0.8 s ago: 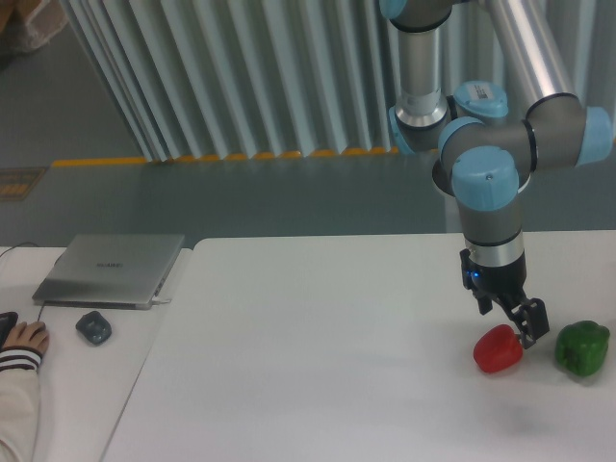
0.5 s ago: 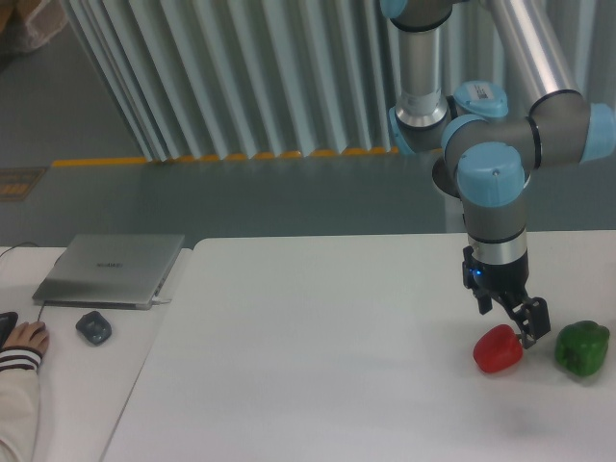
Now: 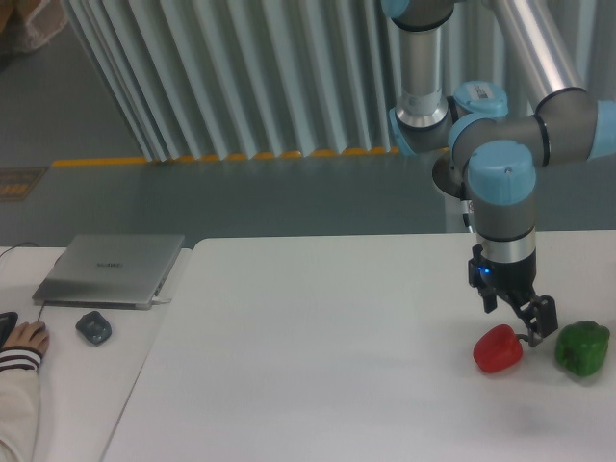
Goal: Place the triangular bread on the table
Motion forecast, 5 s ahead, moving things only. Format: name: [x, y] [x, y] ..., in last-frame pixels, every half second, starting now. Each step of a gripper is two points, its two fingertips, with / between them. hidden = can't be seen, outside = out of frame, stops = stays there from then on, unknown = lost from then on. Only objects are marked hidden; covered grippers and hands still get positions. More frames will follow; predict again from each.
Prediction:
gripper: [537, 342]/[495, 312] [546, 334]/[503, 305] [582, 320]/[545, 285] outside outside outside outside outside outside outside outside

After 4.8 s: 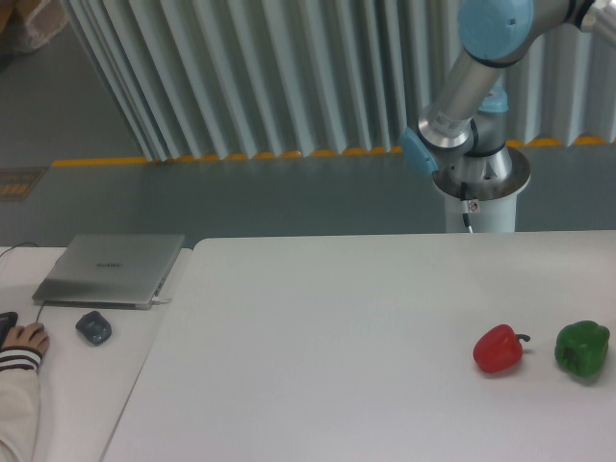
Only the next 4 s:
triangular golden bread: hidden hidden hidden hidden [578, 333] [552, 373] [552, 394] [549, 396] [531, 395]
gripper: outside outside outside outside [576, 319]/[571, 316] [541, 370]/[535, 368] [553, 384]/[547, 381] [596, 382]/[539, 361] [570, 374]/[520, 348]

